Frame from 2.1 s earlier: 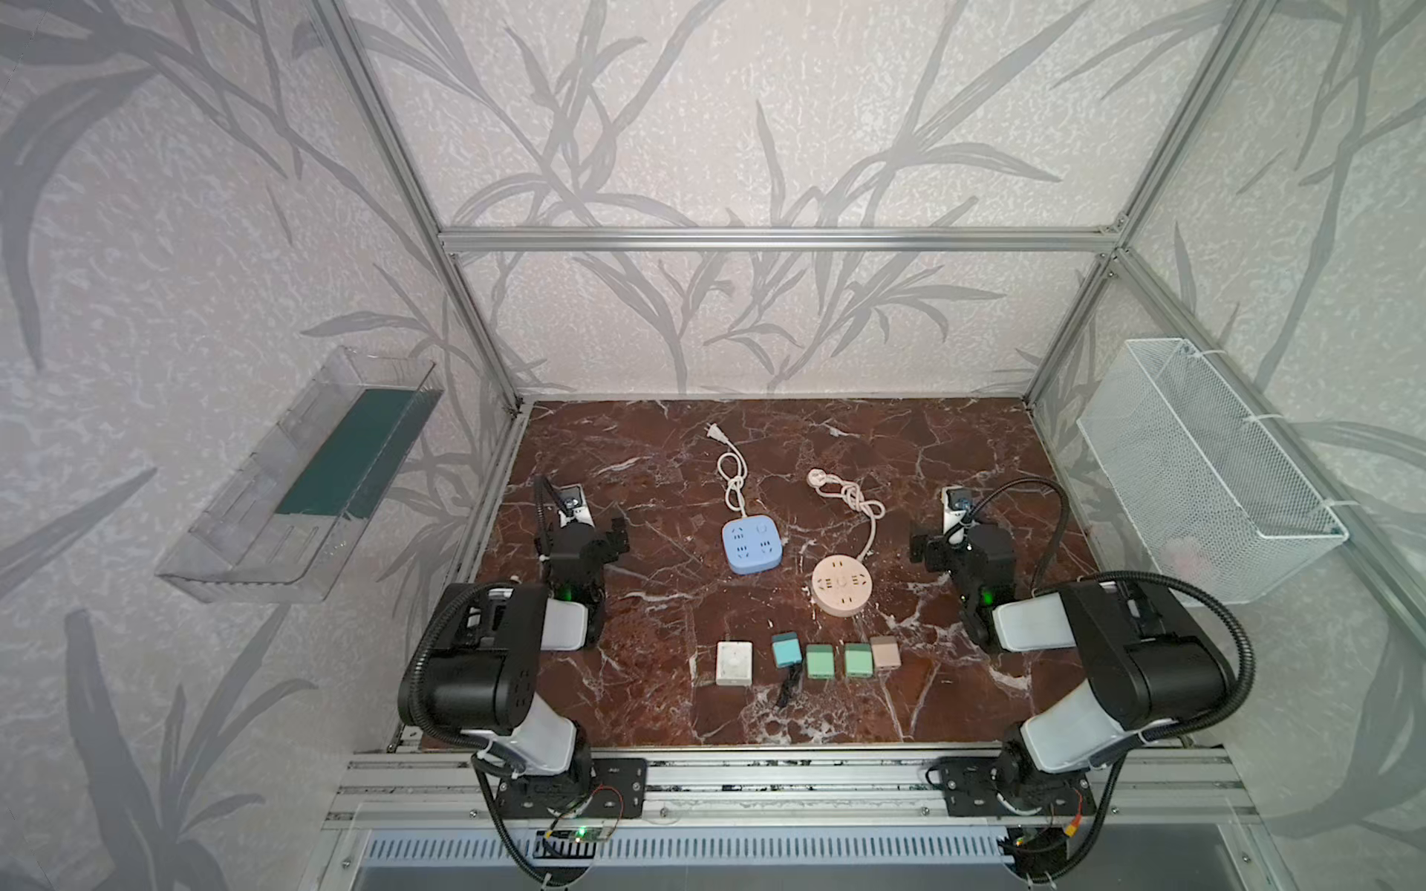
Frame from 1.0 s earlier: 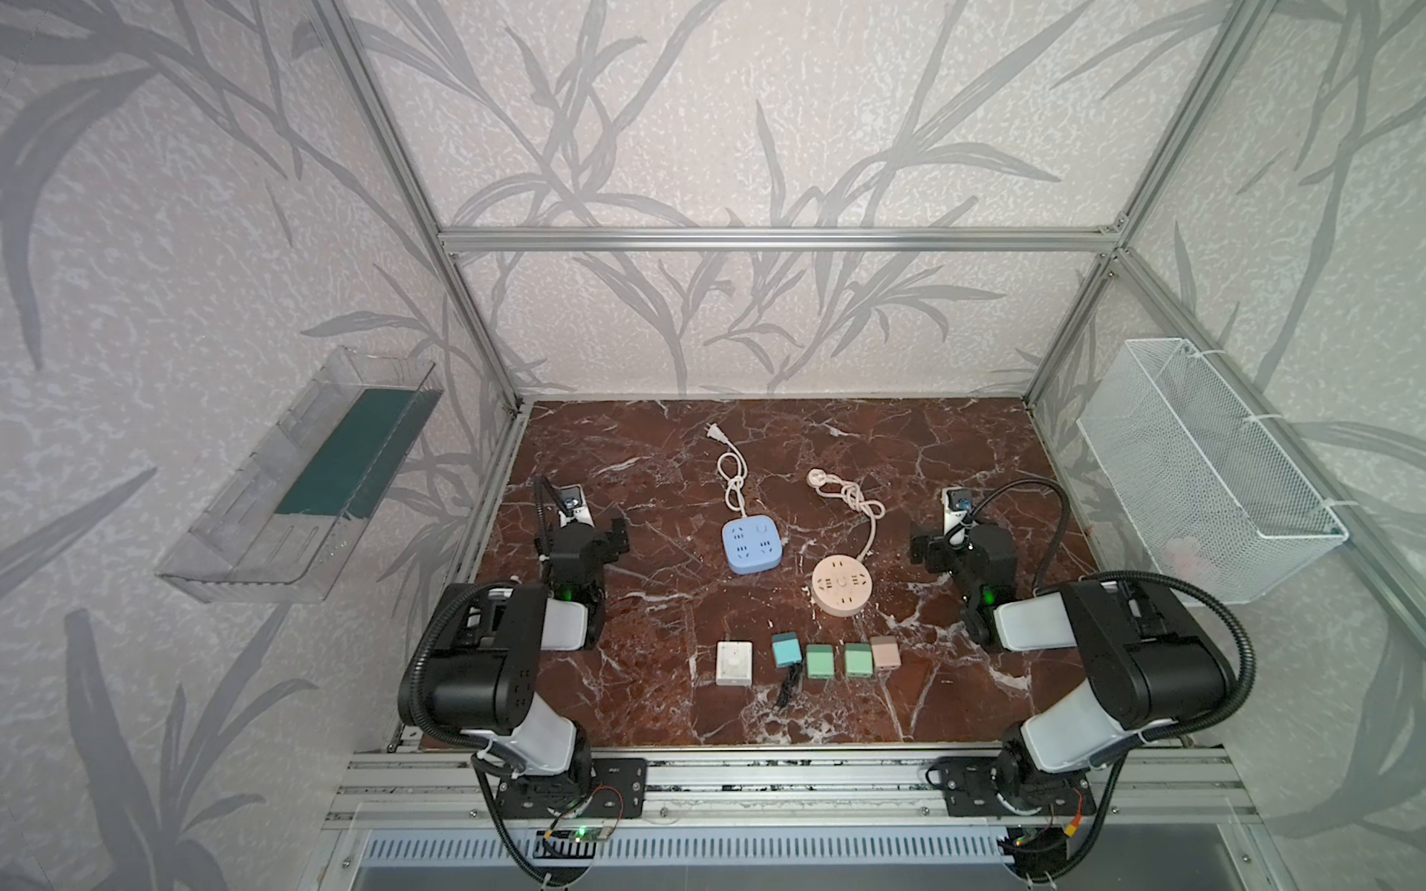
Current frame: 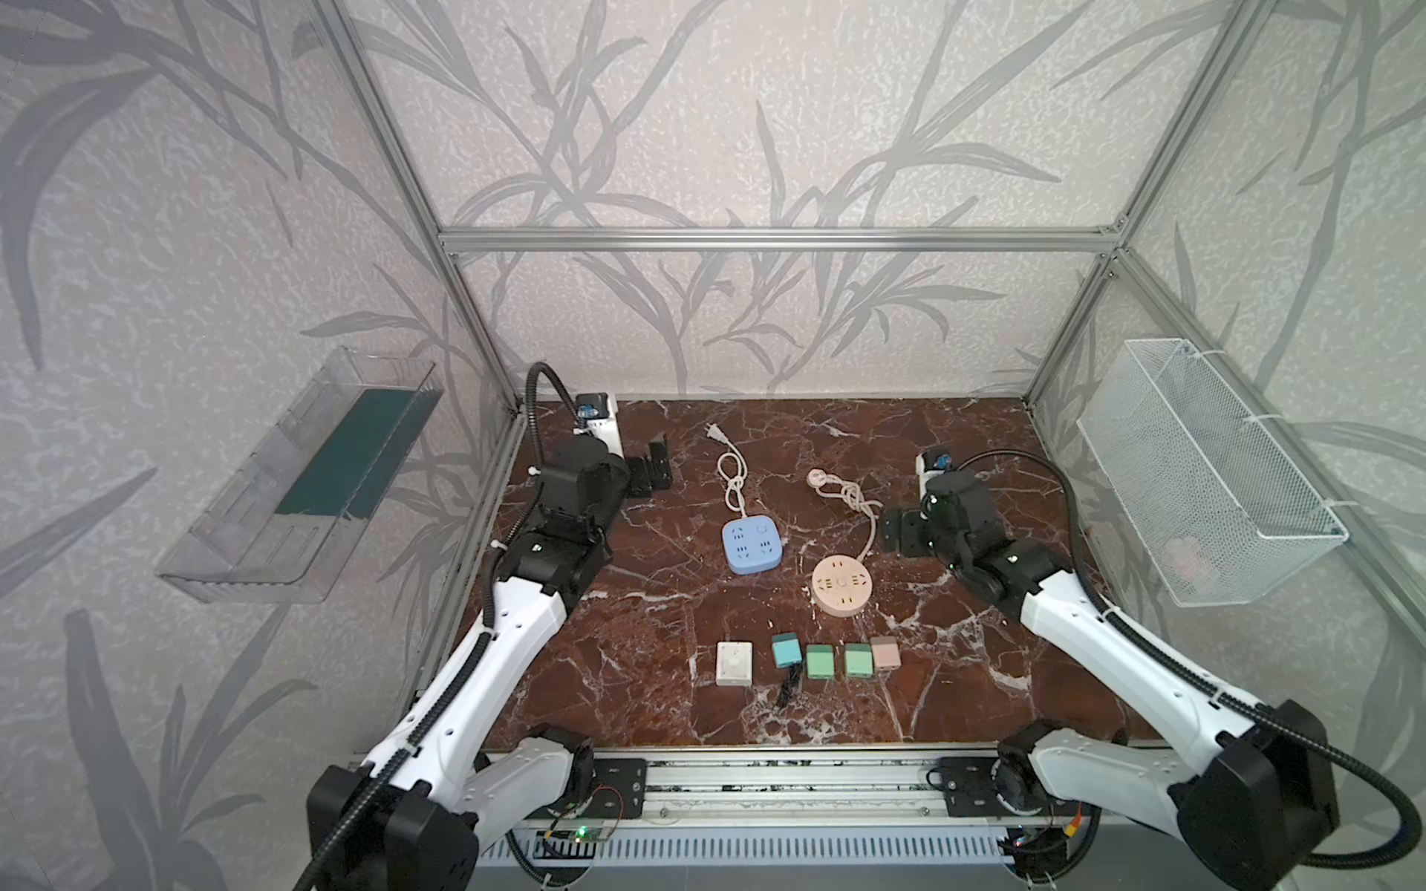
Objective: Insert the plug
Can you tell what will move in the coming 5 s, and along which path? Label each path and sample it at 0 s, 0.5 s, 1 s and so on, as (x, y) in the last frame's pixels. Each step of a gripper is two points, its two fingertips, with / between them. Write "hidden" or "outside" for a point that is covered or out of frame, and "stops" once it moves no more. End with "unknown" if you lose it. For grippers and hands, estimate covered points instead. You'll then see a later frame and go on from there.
robot's left gripper: (602, 438)/(664, 436) (668, 502)/(728, 510) (700, 543)/(757, 552) (712, 552)/(767, 558) (714, 556)/(768, 561) (716, 556)/(769, 561) (720, 561)/(770, 565) (739, 585)/(785, 591) (771, 589)/(814, 590) (803, 583)/(838, 580) (818, 588)/(841, 582)
robot's right gripper: (883, 513)/(942, 511) (876, 587)/(931, 582) (886, 640)/(924, 638) (880, 650)/(913, 648) (873, 656)/(903, 653) (874, 665)/(903, 662) (871, 663)/(895, 660) (863, 639)/(886, 631) (843, 631)/(864, 621) (824, 621)/(845, 610) (819, 613)/(840, 603)

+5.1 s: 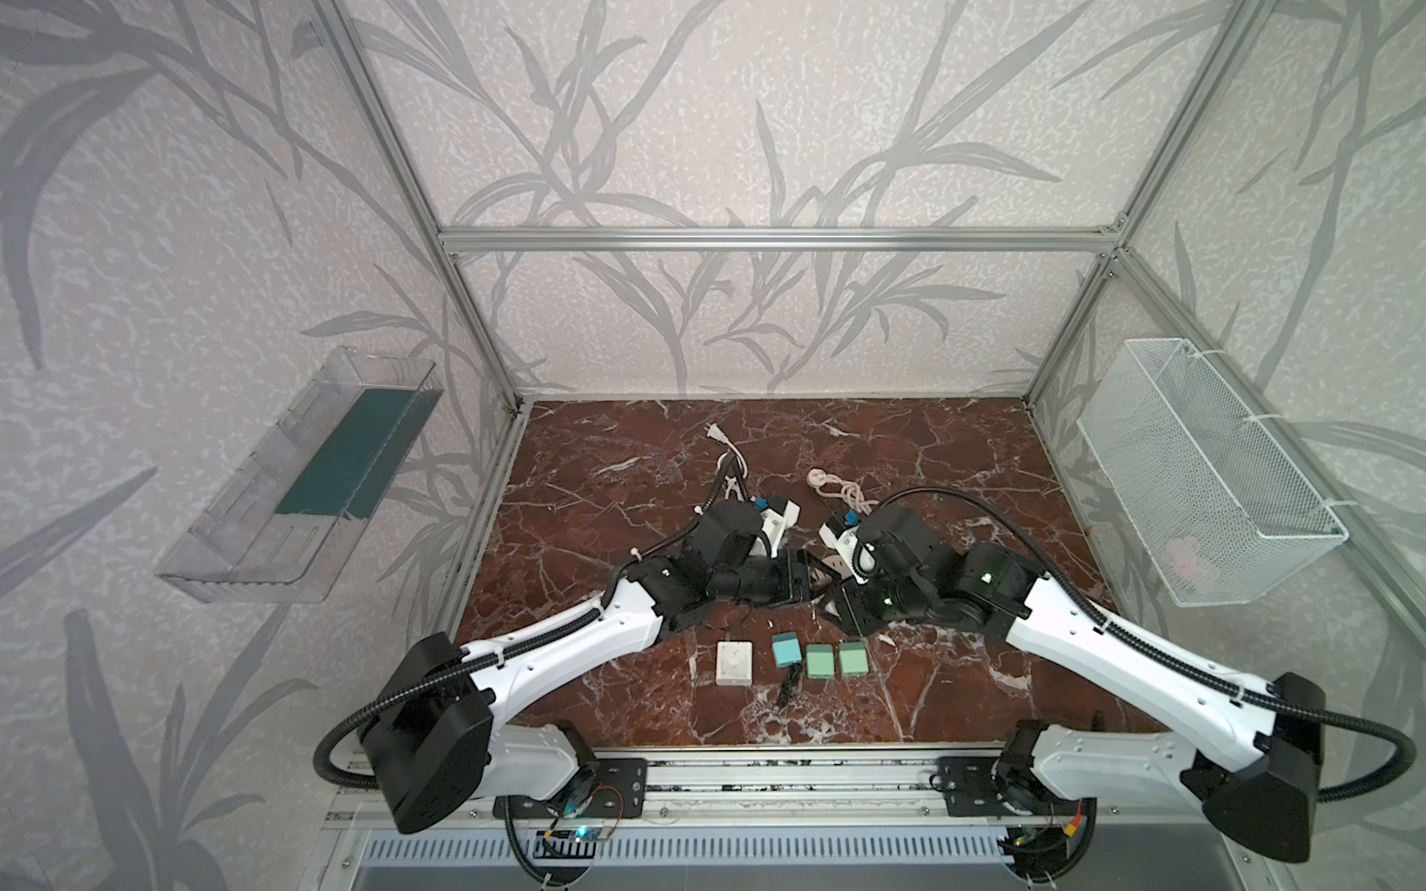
pink plug adapter: hidden hidden (800, 575) (787, 547) (776, 519) (781, 515) (788, 513) (791, 512) (789, 514) (822, 507) hidden
robot's left gripper: (821, 586)/(841, 581) (839, 582)/(841, 582) (822, 574)/(828, 571) (775, 528)/(777, 521) (772, 512)/(772, 502) (776, 509)/(775, 500) (783, 509)/(783, 500) (787, 509)/(787, 499) (788, 519)/(787, 490) (698, 509)/(734, 472) (662, 543)/(717, 529)
robot's right gripper: (819, 612)/(839, 601) (821, 608)/(841, 597) (808, 598)/(845, 578) (808, 573)/(841, 555) (812, 542)/(844, 518) (795, 525)/(825, 502) (780, 525)/(806, 503) (775, 520)/(796, 501) (778, 519)/(794, 506) (819, 508)/(840, 505) (833, 519)/(858, 520)

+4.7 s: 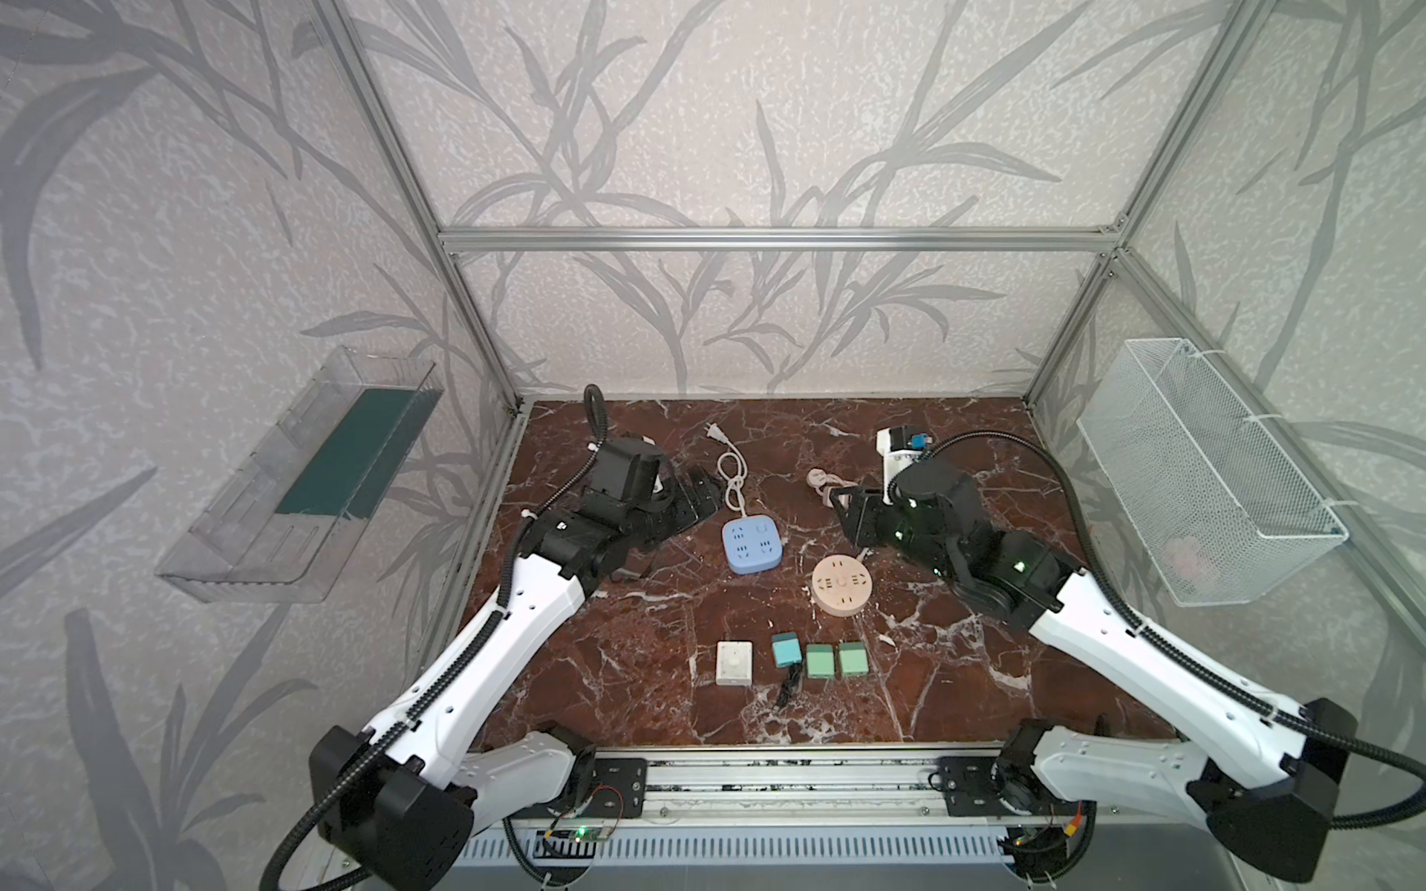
robot's left gripper: (675, 516)/(723, 488) (665, 557)/(719, 544) (680, 577)/(734, 571) stops
robot's right gripper: (833, 494)/(856, 495) (833, 533)/(858, 534) (824, 546)/(847, 544) (827, 552)/(849, 548) (825, 552)/(846, 547) (829, 554)/(851, 549) (829, 557)/(851, 553) stops

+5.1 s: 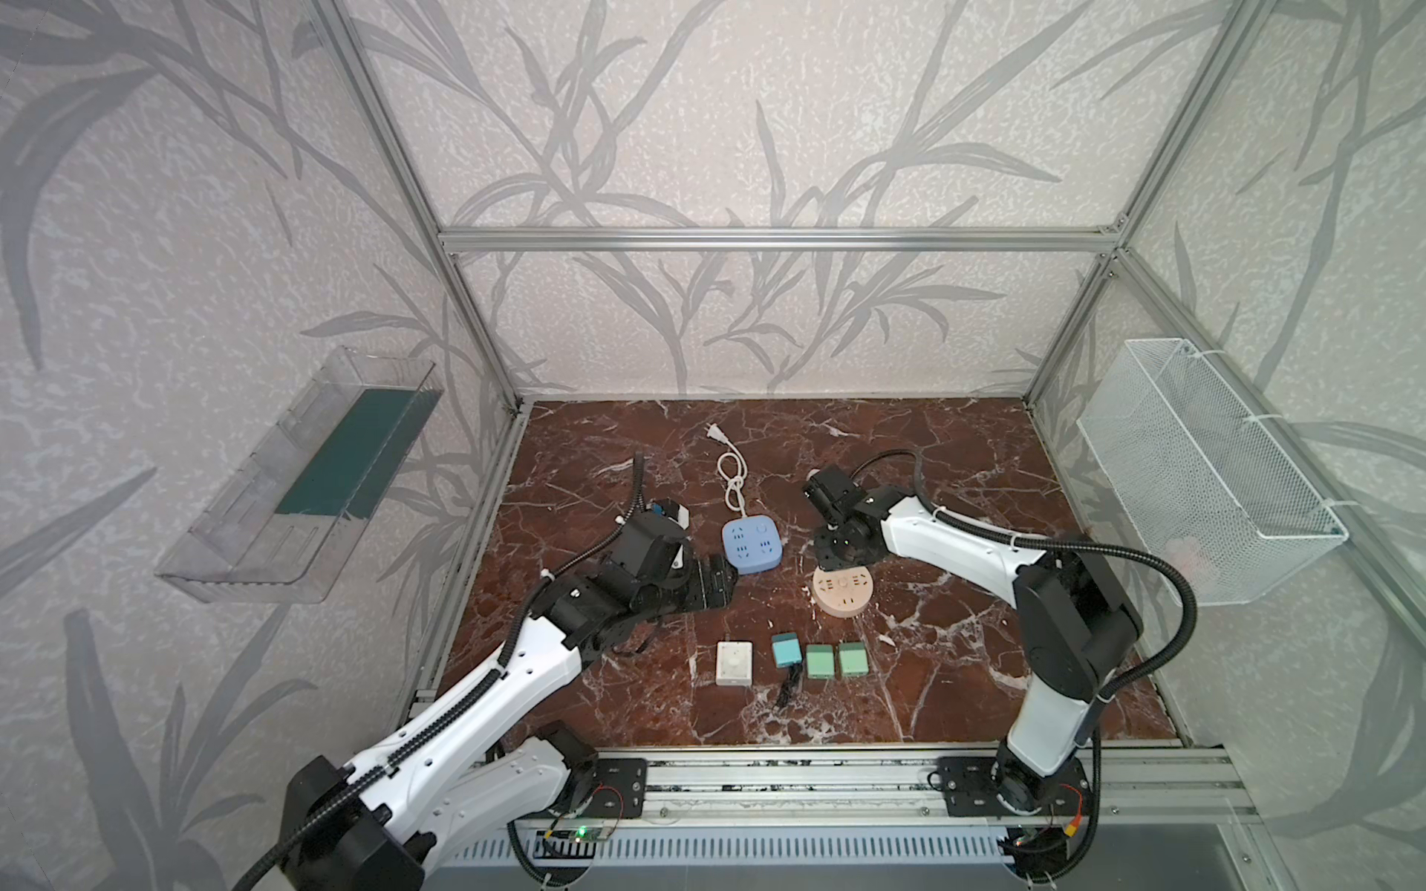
robot's right gripper: (828, 566)/(850, 562) (828, 566)/(850, 563) (828, 565)/(850, 563) (827, 553)/(849, 552) (842, 544)/(865, 544) (845, 540)/(867, 541) (844, 540)/(866, 542) (837, 540)/(863, 541) (837, 526)/(872, 527) (854, 596)/(887, 590) (858, 657)/(891, 653)

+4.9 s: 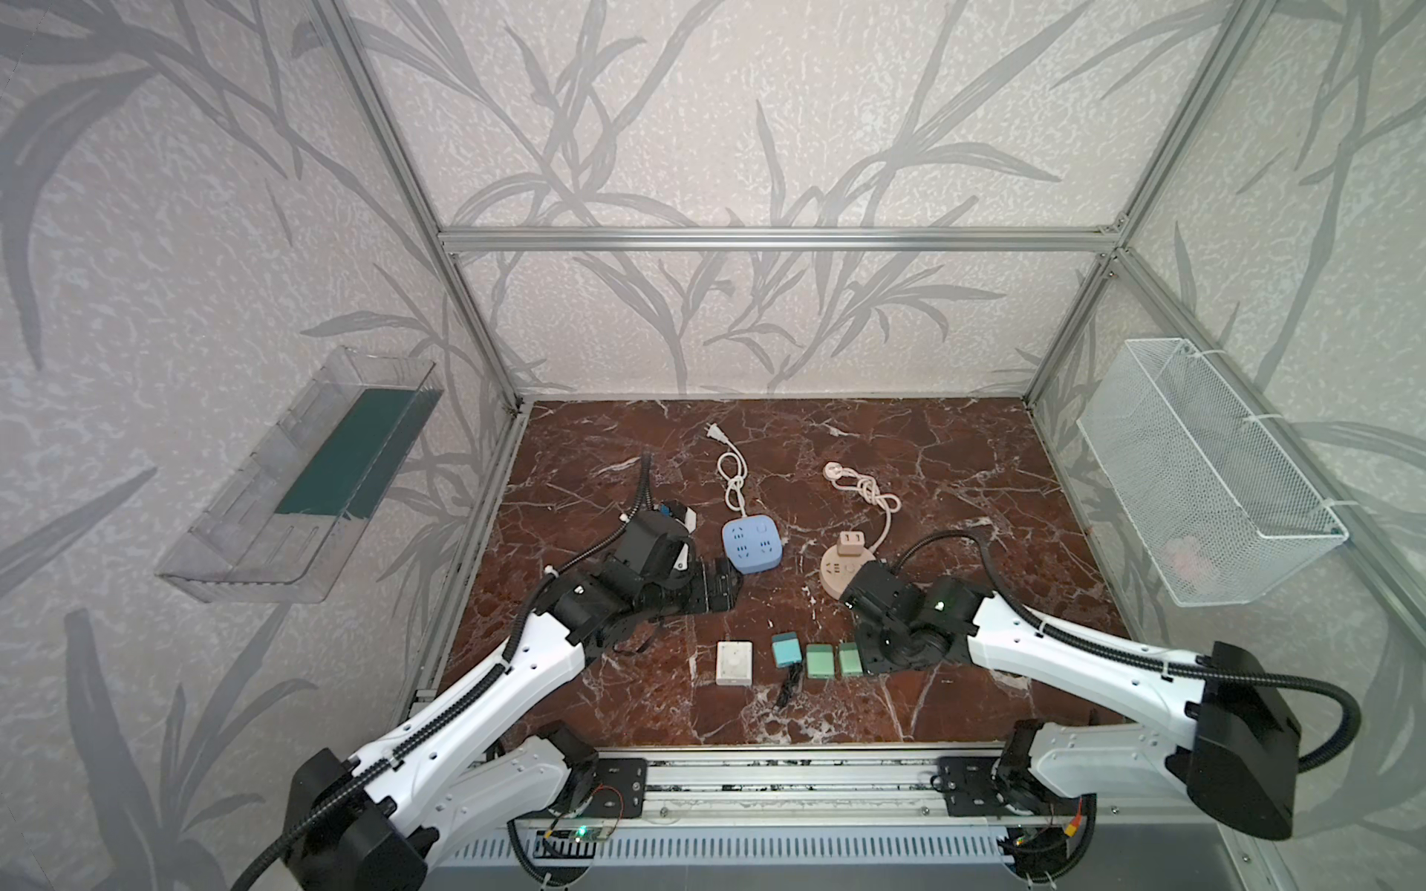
green plug adapter: (853, 659) hidden hidden hidden hidden hidden (820, 626) (807, 617) stops
robot's left gripper: (689, 585)/(743, 581) (693, 583)/(745, 578) (694, 584)/(746, 579) (694, 585)/(747, 580) (695, 586)/(746, 581) (708, 592)/(754, 588) (745, 599)/(781, 599) (771, 605)/(800, 603) (781, 608)/(805, 604) stops
robot's right gripper: (862, 656)/(897, 651) (842, 657)/(875, 654) (840, 664)/(871, 660) (838, 666)/(867, 662) (841, 668)/(865, 665) (842, 653)/(866, 648) (816, 639)/(837, 629) (797, 633)/(816, 621) (789, 633)/(808, 620) stops

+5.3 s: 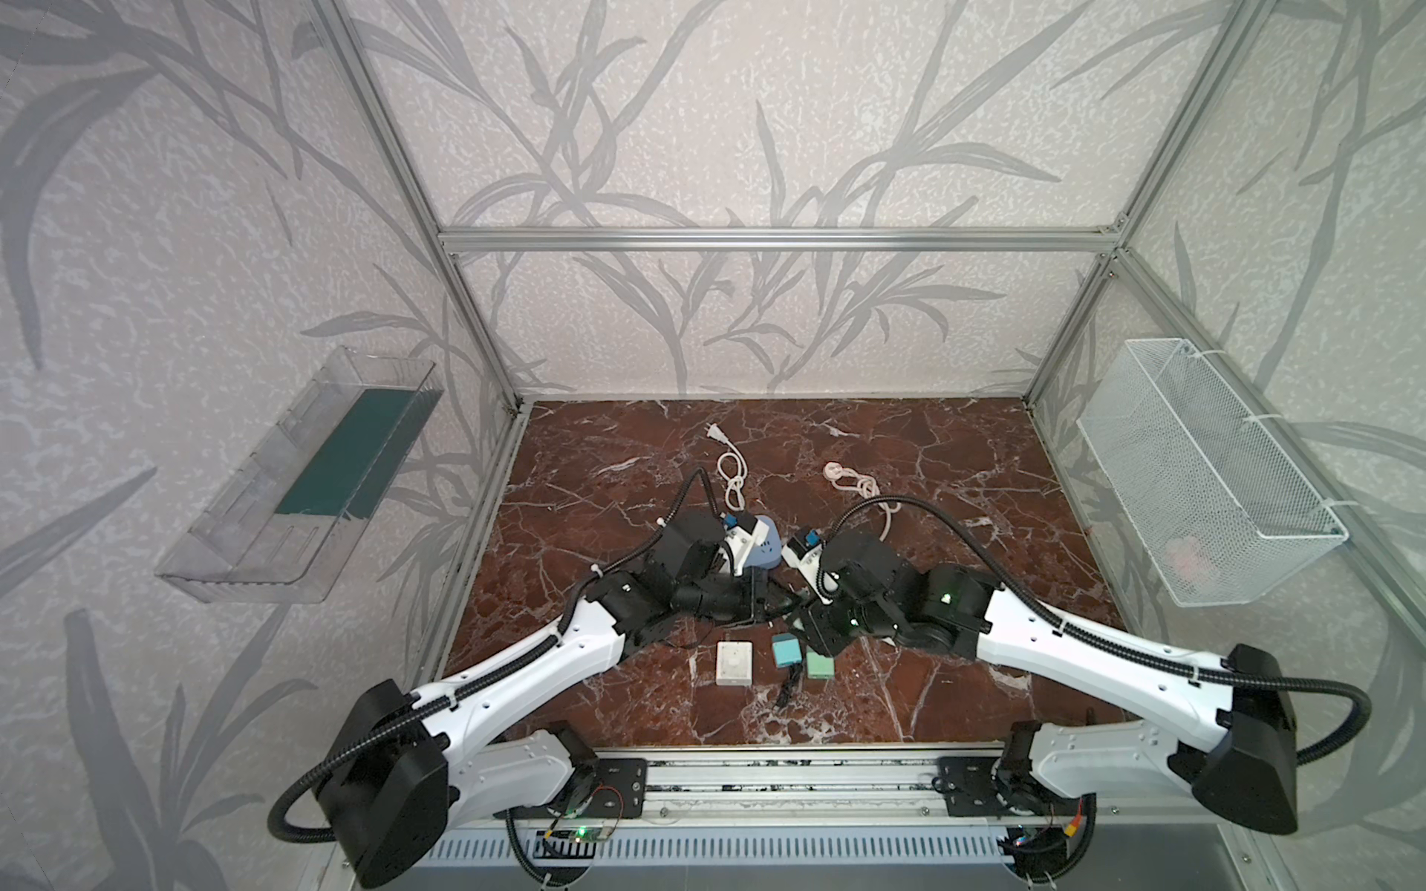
green plug adapter: (804, 613) (795, 608) (767, 565) (763, 507) (770, 494) (775, 493) (779, 491) (780, 491) (790, 504) (821, 533) (856, 557)
robot's left gripper: (794, 606)/(799, 605) (787, 602)/(793, 600) (748, 553)/(754, 550) (751, 508)/(754, 504) (756, 493)/(758, 489) (761, 492)/(762, 488) (770, 493)/(771, 488) (772, 490)/(773, 486) (730, 508)/(743, 477) (661, 548)/(708, 533) (674, 584)/(722, 582)
robot's right gripper: (787, 625)/(806, 610) (779, 620)/(804, 600) (790, 597)/(825, 576) (798, 541)/(821, 546) (804, 496)/(809, 508) (794, 491)/(796, 502) (787, 488)/(789, 498) (783, 485)/(785, 492) (786, 504)/(790, 511) (824, 534)/(835, 539) (857, 555)/(873, 558)

